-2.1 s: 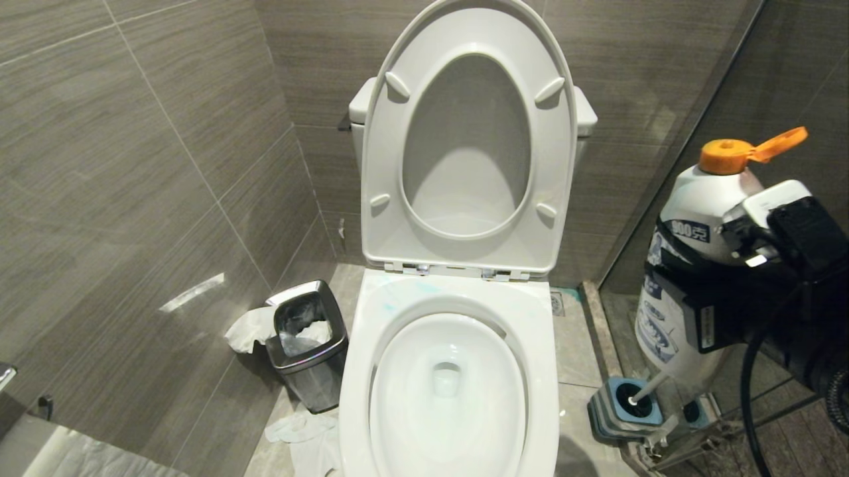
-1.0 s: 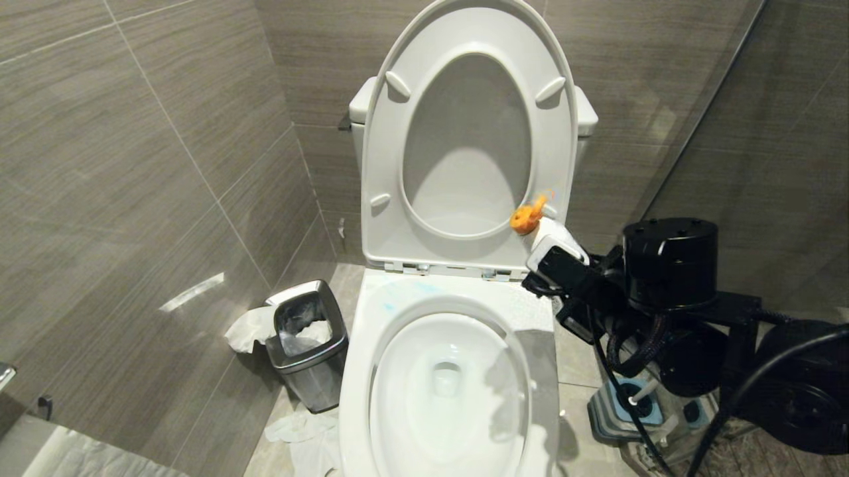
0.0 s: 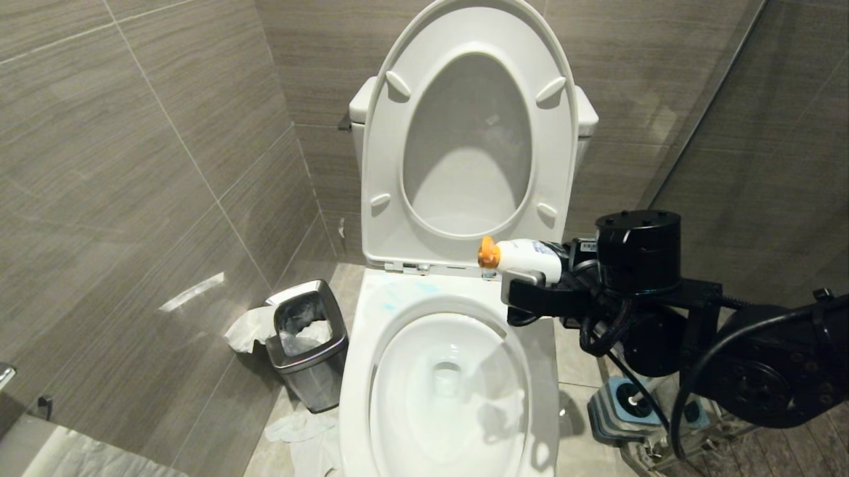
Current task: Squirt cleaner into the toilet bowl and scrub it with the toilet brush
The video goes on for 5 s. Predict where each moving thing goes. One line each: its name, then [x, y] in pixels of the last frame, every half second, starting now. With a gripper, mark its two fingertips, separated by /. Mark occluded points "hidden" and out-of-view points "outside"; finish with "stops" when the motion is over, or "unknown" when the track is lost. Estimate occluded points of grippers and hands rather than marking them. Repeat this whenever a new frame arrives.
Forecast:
white cleaner bottle with orange cap: [564, 269] [567, 259] [573, 252] [575, 249] [571, 248] [568, 248] [570, 242] [572, 236] [574, 231] [641, 229] [708, 228]
robot's right gripper: [564, 275]/[569, 244] [573, 267]/[570, 237] [583, 259]/[576, 230] [584, 256]/[577, 227] [583, 252]/[577, 223] [575, 250]/[572, 220] [545, 267]/[551, 236] [546, 252]/[563, 222] [550, 230]/[582, 207] [600, 226]/[639, 215] [674, 222]/[712, 218]

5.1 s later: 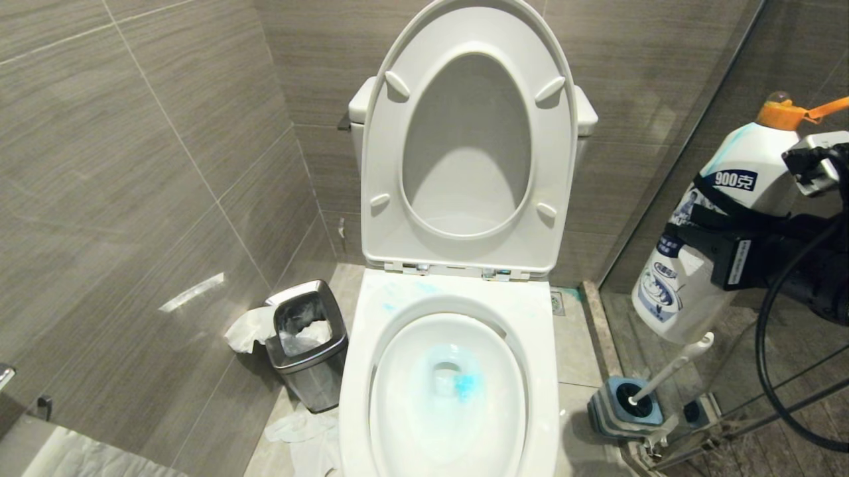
white cleaner bottle with orange cap: [716, 228] [756, 248] [738, 249] [706, 246] [674, 242] [649, 251] [624, 259] hidden hidden hidden hidden
toilet brush with white handle and dark bristles: [657, 382] [657, 382] [665, 374] [675, 365] [686, 355] [705, 347] [724, 339] [744, 331] [753, 327] stops
robot's right gripper: [684, 226]/[721, 222] [740, 245]/[775, 244] [727, 244]/[761, 242] [698, 245]/[728, 243] [653, 240]/[679, 237] [611, 243]/[635, 240] [595, 255]/[618, 253] [583, 252]/[605, 250] [579, 236]/[601, 234] [573, 239]/[594, 237] [571, 241]/[593, 238]

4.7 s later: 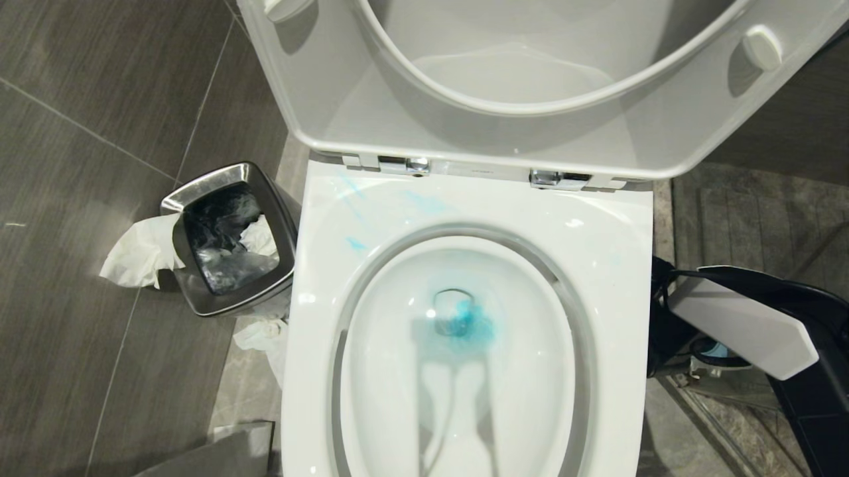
robot's right gripper: [571, 240]/[593, 238] [571, 240]/[593, 238] [567, 237]/[595, 234] [560, 237]/[601, 233] [562, 246]/[608, 240] [571, 250]/[621, 243] [585, 254]/[637, 248] [593, 259]/[648, 251] [627, 254]/[668, 248] [684, 248]/[685, 248] [778, 210]/[780, 210]

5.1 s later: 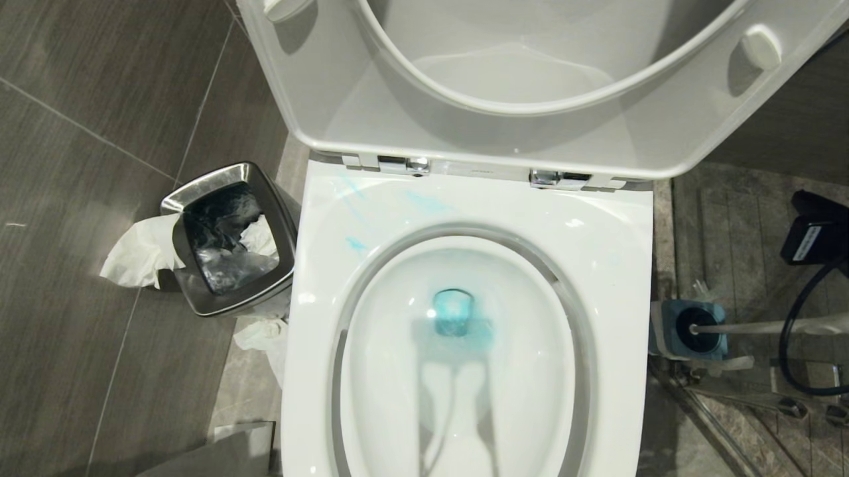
robot's right gripper: [801, 198]/[803, 198] outside outside outside outside outside outside outside [822, 418]/outside [800, 393]/outside [778, 365]/outside

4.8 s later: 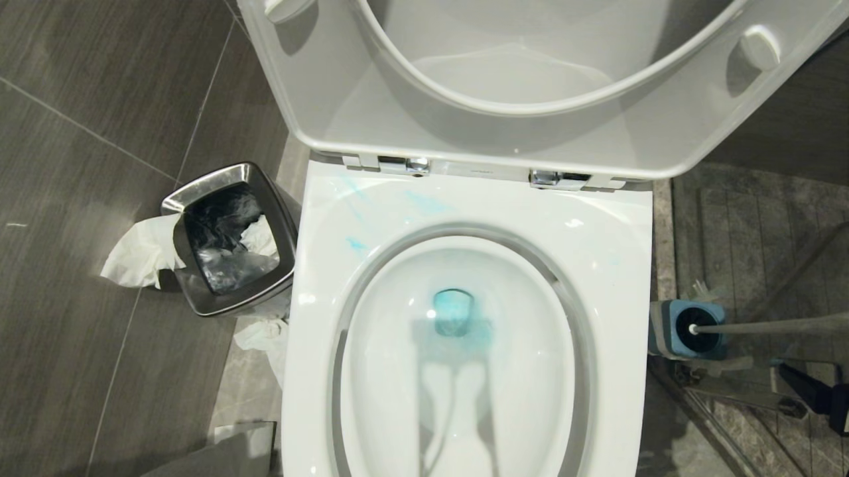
toilet brush with white handle and dark bristles: [753, 327] [753, 327] [753, 323] [753, 317] [753, 315] [753, 313] [757, 311] [772, 309] [786, 306] [803, 303] [822, 298]
robot's right gripper: [785, 373]/outside [762, 347]/[838, 337] [746, 325]/[821, 313] [745, 311]/[820, 297] [751, 299]/[829, 289] [764, 296]/[820, 289] [785, 297]/[796, 296] [787, 297]/[798, 296] [817, 285]/[829, 283] outside outside

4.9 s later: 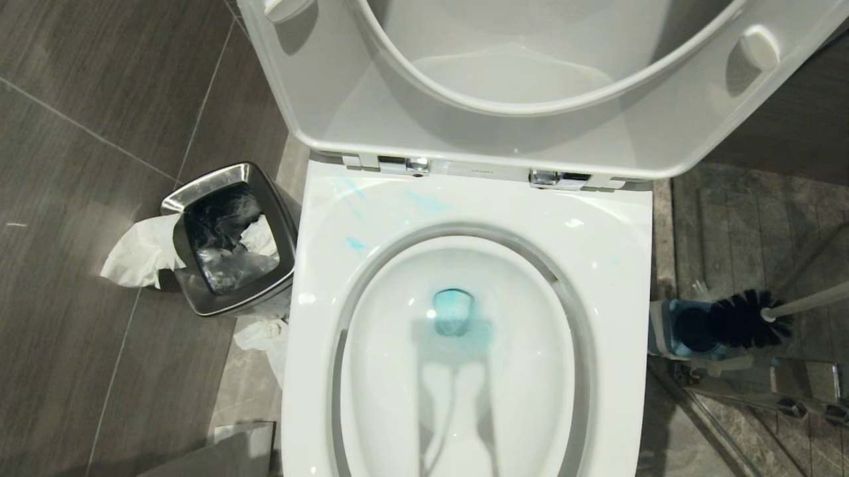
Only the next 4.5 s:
white cleaner bottle with orange cap: hidden hidden hidden hidden hidden hidden [554, 301] [547, 316] [538, 334] [535, 342]
toilet brush with white handle and dark bristles: [820, 299] [829, 293] [838, 286] [838, 285] [833, 294] [838, 286] [840, 279] [828, 285] [789, 261] [709, 214]
robot's right gripper: outside outside outside outside outside outside outside outside outside [765, 142]/[778, 144]

